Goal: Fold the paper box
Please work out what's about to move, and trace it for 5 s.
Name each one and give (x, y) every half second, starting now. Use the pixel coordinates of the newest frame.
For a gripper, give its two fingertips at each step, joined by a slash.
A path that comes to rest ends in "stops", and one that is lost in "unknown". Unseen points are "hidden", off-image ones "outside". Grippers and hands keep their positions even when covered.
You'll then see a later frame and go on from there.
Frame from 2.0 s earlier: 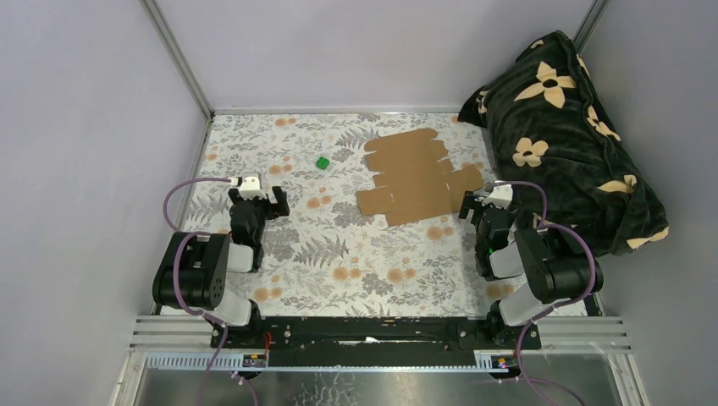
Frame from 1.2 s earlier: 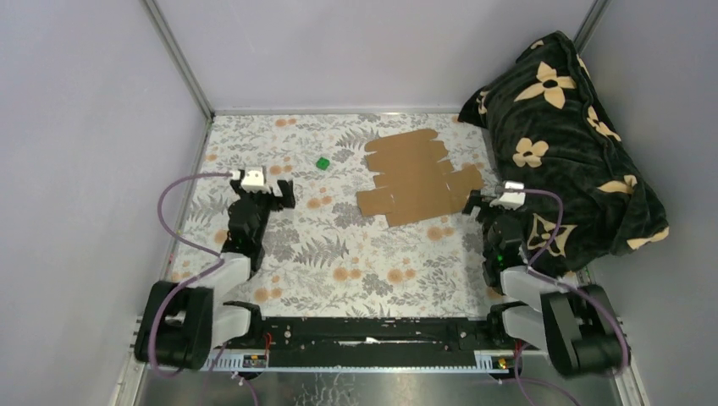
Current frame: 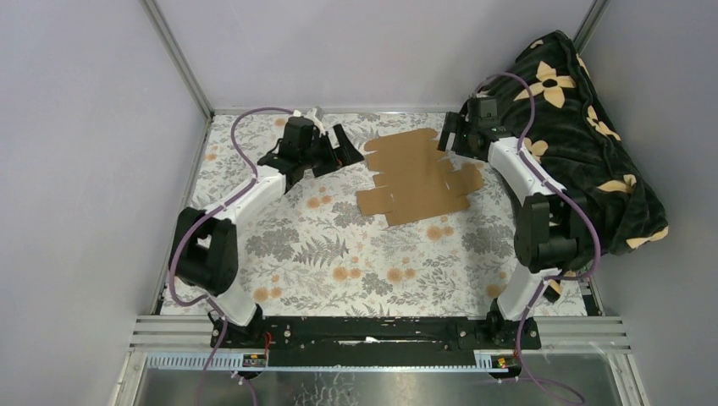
flat brown cardboard box blank: (416, 178) (416, 178) (416, 178) (416, 178) (416, 178) (416, 178) (416, 183) (415, 189) (414, 195) stops
robot's left gripper: (339, 165)/(361, 156) (342, 155)/(367, 151) (362, 153)/(387, 154) (348, 173)/(367, 167) (361, 175)/(367, 173) (362, 193)/(368, 191) (354, 207)/(360, 205) (345, 222)/(351, 220) (349, 184)/(373, 178) (346, 176)/(365, 166) (360, 174)/(362, 173)
robot's right gripper: (442, 147)/(469, 153) (449, 184)/(473, 193) (455, 207)/(474, 220) (458, 168)/(472, 175) (461, 158)/(465, 160) (459, 186)/(466, 188) (441, 201)/(448, 202) (443, 222)/(450, 223) (431, 186)/(448, 188) (448, 182)/(462, 189) (456, 191)/(462, 195)

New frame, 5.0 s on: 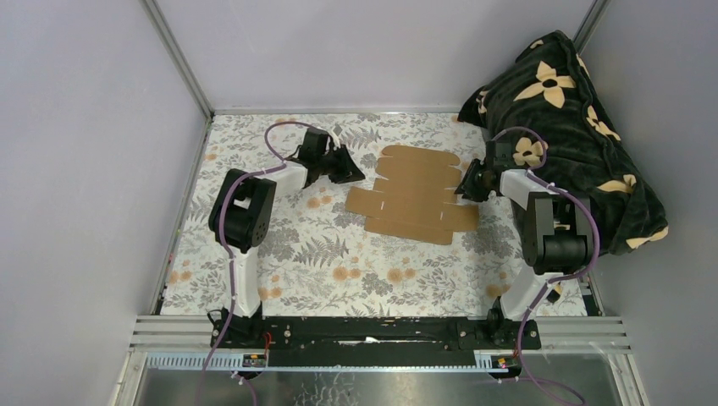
robot's left gripper: (360, 174)/(361, 173) (362, 171)/(362, 171) (384, 180)/(385, 180) (384, 192)/(384, 192) (385, 192)/(385, 192) (385, 193)/(385, 193) (385, 193)/(385, 193) (385, 193)/(385, 193) (377, 192)/(383, 191) (351, 182)/(351, 182) (362, 190)/(362, 190)
robot's right gripper: (457, 191)/(463, 195) (457, 191)/(464, 195) (454, 190)/(461, 194) (450, 191)/(456, 195) (448, 188)/(455, 192) (445, 185)/(451, 189) (434, 183)/(440, 187) (431, 187)/(435, 189) stops

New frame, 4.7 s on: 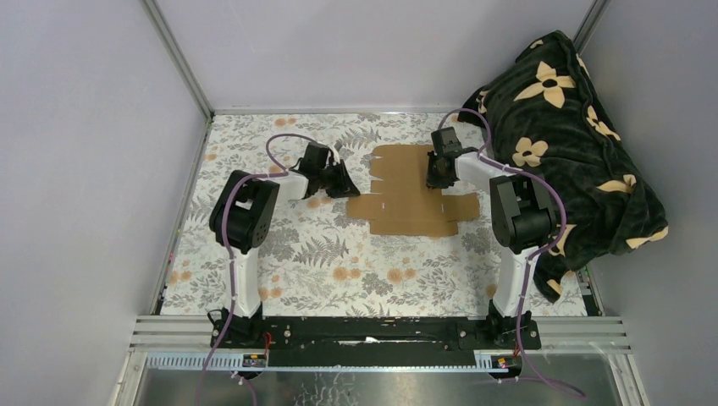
robot's left gripper: (357, 190)/(357, 190) (363, 188)/(366, 187) (362, 183)/(367, 181) (361, 179)/(368, 176) (358, 178)/(365, 176) (359, 180)/(366, 178) (362, 180)/(367, 179) (364, 182)/(369, 181) (364, 185)/(369, 184) (365, 186)/(369, 185) (370, 181)/(374, 180)

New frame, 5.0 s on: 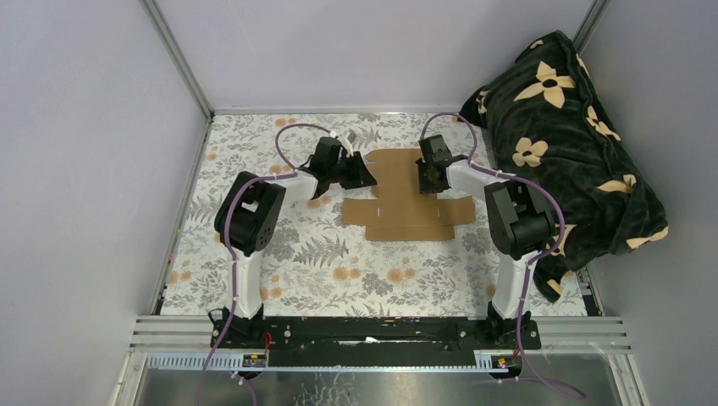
robot's left gripper: (370, 181)/(374, 180) (380, 182)/(384, 181) (382, 187)/(386, 186) (355, 171)/(355, 171) (349, 189)/(355, 188) (361, 190)/(362, 190) (364, 190)/(365, 190) (375, 184)/(375, 183) (382, 185)/(382, 184) (360, 175)/(365, 174) (355, 184)/(355, 184)

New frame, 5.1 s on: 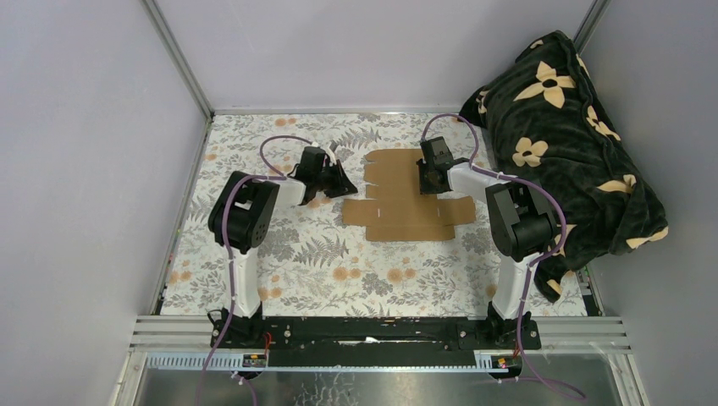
robot's left gripper: (355, 187)/(355, 187) (361, 184)/(361, 184) (368, 188)/(368, 188) (374, 186)/(376, 185) (381, 182)/(383, 182) (382, 185)/(386, 184) (381, 185)/(385, 184) (379, 184)/(384, 184) (378, 186)/(383, 186) (379, 187)/(385, 188) (377, 193)/(383, 194)

